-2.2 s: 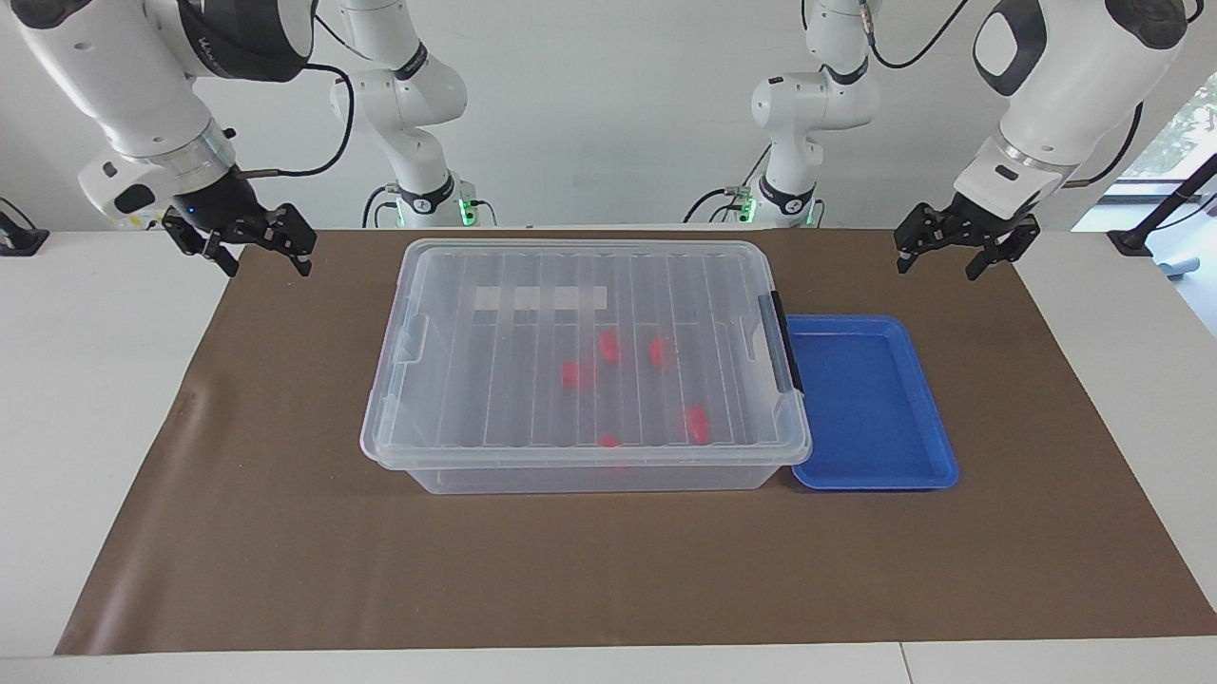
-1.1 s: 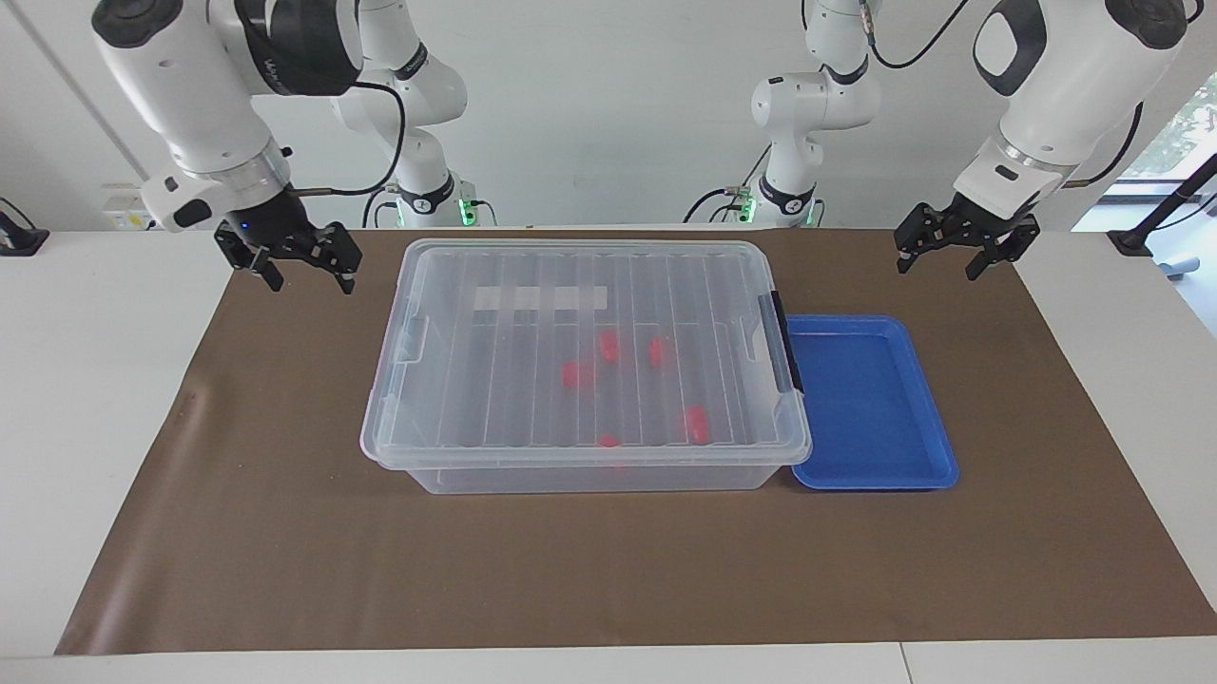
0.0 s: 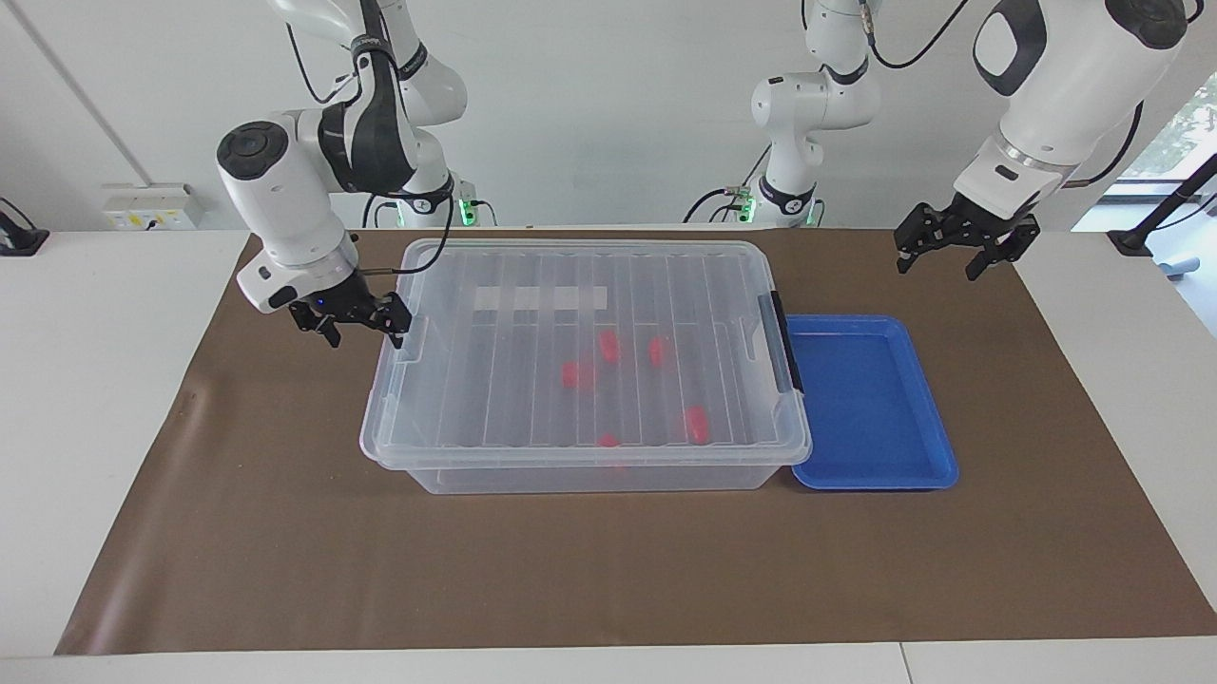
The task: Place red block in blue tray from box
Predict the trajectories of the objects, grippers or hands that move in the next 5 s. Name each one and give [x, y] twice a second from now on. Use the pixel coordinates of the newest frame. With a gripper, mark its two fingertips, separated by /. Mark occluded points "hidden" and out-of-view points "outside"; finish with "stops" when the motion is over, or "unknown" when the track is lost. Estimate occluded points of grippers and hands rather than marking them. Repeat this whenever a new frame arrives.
clear plastic lid: [586, 344] [554, 342] [517, 342] [481, 341] [451, 340] [428, 339] [413, 338] stops
robot's left gripper: [908, 266]/[973, 271] [908, 266]/[973, 271] [908, 266]/[973, 271] [908, 266]/[973, 271] [907, 266]/[972, 271] [871, 273]/[936, 279] [758, 303]/[819, 305] [686, 358]/[742, 354] [674, 400]/[724, 397] [668, 417]/[716, 415] [683, 421]/[702, 420]
robot's right gripper: [339, 343]/[397, 345] [309, 346]/[368, 344] [292, 348]/[352, 344] [236, 346]/[298, 340] [209, 344]/[272, 337] [184, 341]/[247, 334] [170, 339]/[234, 332] [163, 335]/[228, 327] [210, 317]/[278, 310] [304, 276]/[372, 273] [280, 273]/[347, 274]

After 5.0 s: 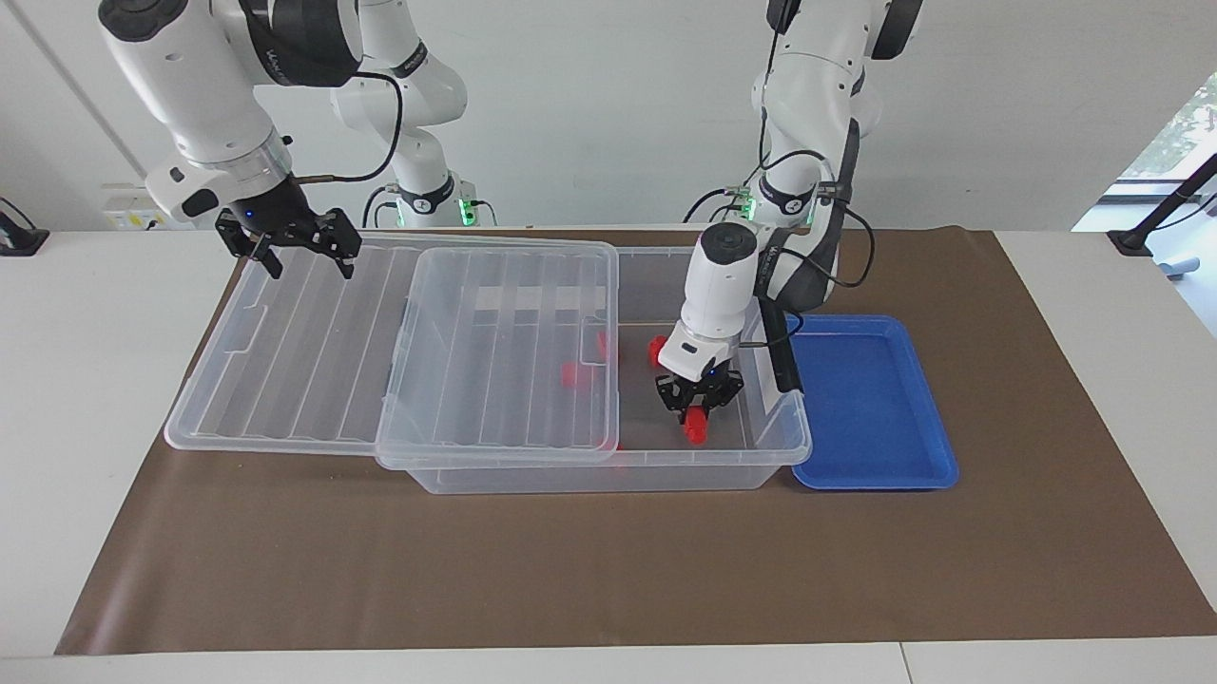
clear plastic lid: [409, 338] [409, 338] [409, 338] [409, 338] [409, 338] [409, 338] [409, 338] [412, 338] [437, 340] [496, 342] [539, 342]
red block: [696, 424] [726, 368] [792, 346] [842, 371] [865, 396] [862, 407] stops
robot's left gripper: [683, 421]/[702, 420] [712, 367]/[732, 364] [781, 342]/[803, 341] [851, 364]/[871, 363] [851, 395]/[870, 395] [849, 401]/[879, 400] [858, 378]/[916, 378] [876, 318]/[941, 318] [891, 268]/[958, 270] [894, 264]/[961, 267] [900, 263]/[967, 267]
robot's right gripper: [280, 273]/[347, 274] [274, 273]/[340, 274] [256, 273]/[323, 273] [256, 265]/[323, 265] [244, 275]/[299, 272] [188, 307]/[189, 306] [193, 325]/[193, 325] [205, 330]/[206, 330] [237, 338]/[237, 338] [289, 346]/[290, 346] [338, 347]/[338, 347]

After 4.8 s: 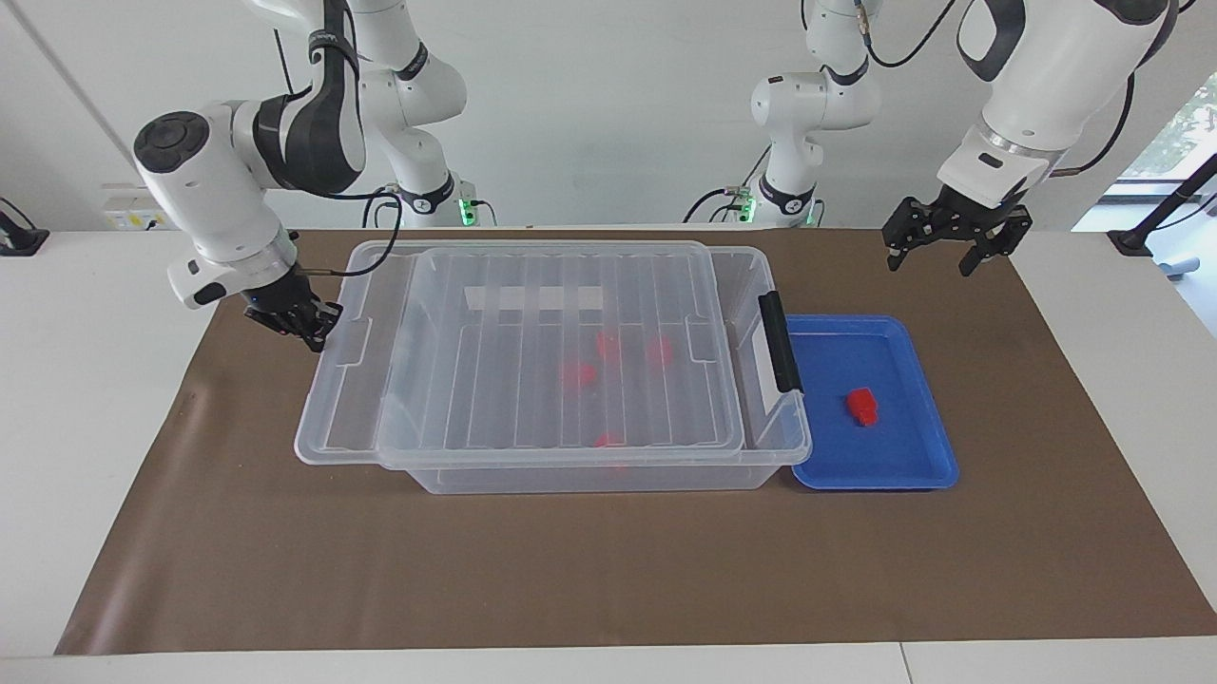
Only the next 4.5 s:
clear plastic lid: [527, 342] [557, 342] [572, 342] [581, 343] stops
robot's right gripper: [317, 347]/[318, 347] [356, 347]/[356, 347] [368, 345]/[368, 345] [375, 345]/[375, 345] [378, 344]/[379, 344] [341, 315]/[361, 317] [257, 264]/[321, 269] [249, 258]/[316, 263] [239, 264]/[305, 269] [235, 265]/[301, 270]

